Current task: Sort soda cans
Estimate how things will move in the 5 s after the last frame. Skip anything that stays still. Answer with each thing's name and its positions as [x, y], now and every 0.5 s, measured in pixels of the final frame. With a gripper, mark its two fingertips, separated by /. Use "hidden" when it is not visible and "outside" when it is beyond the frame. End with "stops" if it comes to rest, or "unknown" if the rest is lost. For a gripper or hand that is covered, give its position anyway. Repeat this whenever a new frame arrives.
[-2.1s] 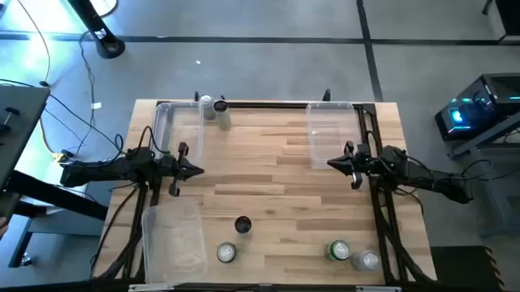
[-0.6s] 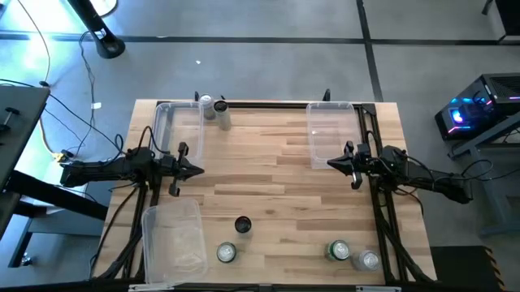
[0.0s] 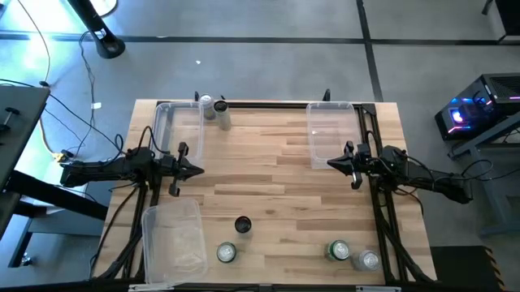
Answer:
robot's left gripper: [204, 172]/[204, 172] [204, 172]/[204, 172] [204, 172]/[204, 172] [205, 160]/[205, 160] [177, 127]/[177, 127] [192, 124]/[192, 124] [189, 146]/[194, 149] [186, 190]/[191, 195] [173, 193]/[178, 204] [179, 197]/[183, 210] [176, 201]/[177, 202]
robot's right gripper: [327, 162]/[327, 162] [327, 158]/[327, 158] [355, 125]/[355, 125] [321, 115]/[321, 115] [285, 96]/[285, 96] [285, 89]/[285, 89] [289, 101]/[289, 101] [291, 106]/[291, 106] stops

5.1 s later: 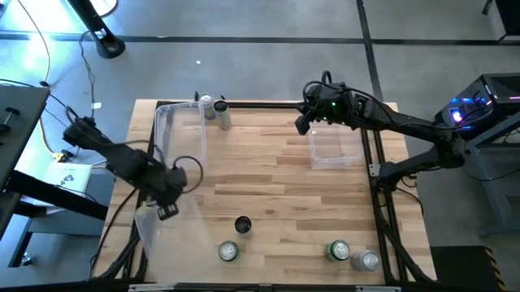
clear plastic bin: [175, 240] [192, 209] [236, 162] [242, 151] stops
robot's left gripper: [172, 198]/[173, 199] [185, 171]/[185, 172] [223, 118]/[224, 119] [245, 115]/[245, 117] [252, 117]/[252, 120] [243, 100]/[244, 113] [221, 88]/[229, 99] [214, 99]/[223, 108] [219, 101]/[228, 110] [216, 105]/[224, 115] [221, 107]/[228, 117]
robot's right gripper: [294, 105]/[294, 105] [294, 103]/[294, 103] [296, 79]/[296, 79] [302, 81]/[302, 81] [303, 80]/[303, 80] [303, 80]/[303, 80] [302, 79]/[302, 79] [299, 80]/[299, 80] [291, 86]/[291, 86] stops

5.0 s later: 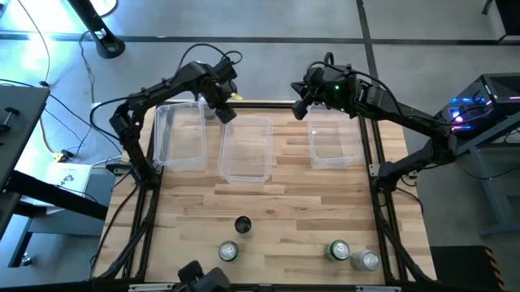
slim pale can with black top: [223, 115] [223, 115] [223, 115] [223, 115] [223, 115] [223, 115] [222, 115] [221, 117] [220, 119] [207, 112] [188, 111]
robot's left gripper: [221, 107]/[228, 117] [218, 105]/[225, 115] [217, 106]/[225, 116] [217, 105]/[225, 117] [215, 105]/[227, 118] [216, 104]/[227, 117] [215, 102]/[226, 115] [214, 107]/[226, 119] [217, 110]/[225, 117] [215, 83]/[224, 91] [175, 91]/[187, 98]

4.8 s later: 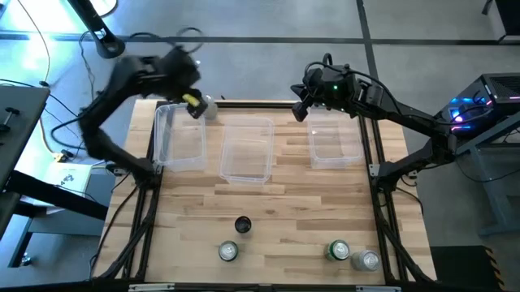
slim pale can with black top: [193, 105] [180, 120] [186, 126] stops
silver and blue can: [208, 107] [208, 107] [208, 107] [208, 107] [208, 107] [208, 107] [208, 107] [208, 107] [208, 107] [223, 103] [231, 102]
robot's left gripper: [190, 92]/[200, 101] [167, 109]/[180, 115] [178, 120]/[189, 125] [175, 119]/[190, 126] [181, 89]/[197, 95] [201, 81]/[214, 89] [199, 92]/[211, 100] [200, 96]/[213, 104] [200, 101]/[211, 107] [199, 81]/[210, 87] [227, 106]/[235, 117]
robot's right gripper: [291, 87]/[291, 87] [291, 88]/[291, 88] [286, 92]/[286, 92] [283, 89]/[283, 89] [282, 87]/[282, 87] [282, 91]/[282, 91] [284, 95]/[284, 95] [283, 97]/[283, 97] [283, 97]/[283, 97] [287, 91]/[287, 91] [287, 88]/[287, 88]

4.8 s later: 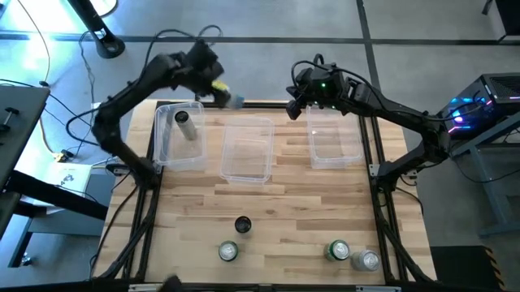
clear plastic bin: [247, 150] [243, 141] [239, 132] [235, 126] [232, 123] stops
silver and blue can: [232, 100] [230, 105] [228, 109] [227, 113] [225, 116] stops
robot's left gripper: [218, 91]/[228, 99] [233, 119]/[240, 131] [223, 107]/[230, 119] [221, 99]/[229, 110] [219, 109]/[227, 119] [218, 107]/[228, 121] [213, 88]/[224, 104] [217, 154]/[220, 174] [205, 199]/[211, 221] [202, 202]/[201, 228] [203, 232]/[201, 258]
robot's right gripper: [287, 89]/[287, 89] [288, 87]/[288, 87] [288, 89]/[288, 89] [288, 89]/[288, 89] [288, 89]/[288, 89] [288, 90]/[288, 90] [288, 90]/[288, 90] [289, 90]/[289, 90] [285, 95]/[285, 95] [271, 133]/[271, 132] [271, 172]/[276, 161]

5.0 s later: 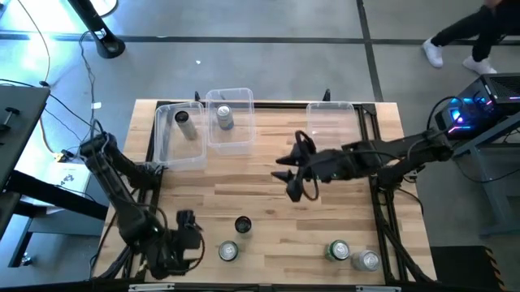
green can with silver top: [228, 251] [231, 248] [234, 245] [236, 242] [221, 246] [215, 204] [239, 173] [253, 159] [264, 148] [270, 143] [265, 138]
robot's left gripper: [203, 232]/[201, 258] [219, 245]/[222, 268] [230, 233]/[235, 255] [237, 237]/[241, 255] [225, 248]/[228, 264] [210, 195]/[215, 211] [241, 167]/[243, 185] [259, 154]/[261, 170] [265, 143]/[268, 159] [266, 141]/[269, 157] [261, 134]/[264, 150]
robot's right gripper: [271, 172]/[276, 161] [272, 181]/[275, 169] [271, 176]/[275, 164] [271, 175]/[275, 163] [271, 185]/[273, 173] [265, 186]/[265, 173] [262, 170]/[265, 156] [266, 165]/[267, 147] [268, 158]/[270, 140] [267, 150]/[269, 132] [264, 147]/[267, 129]

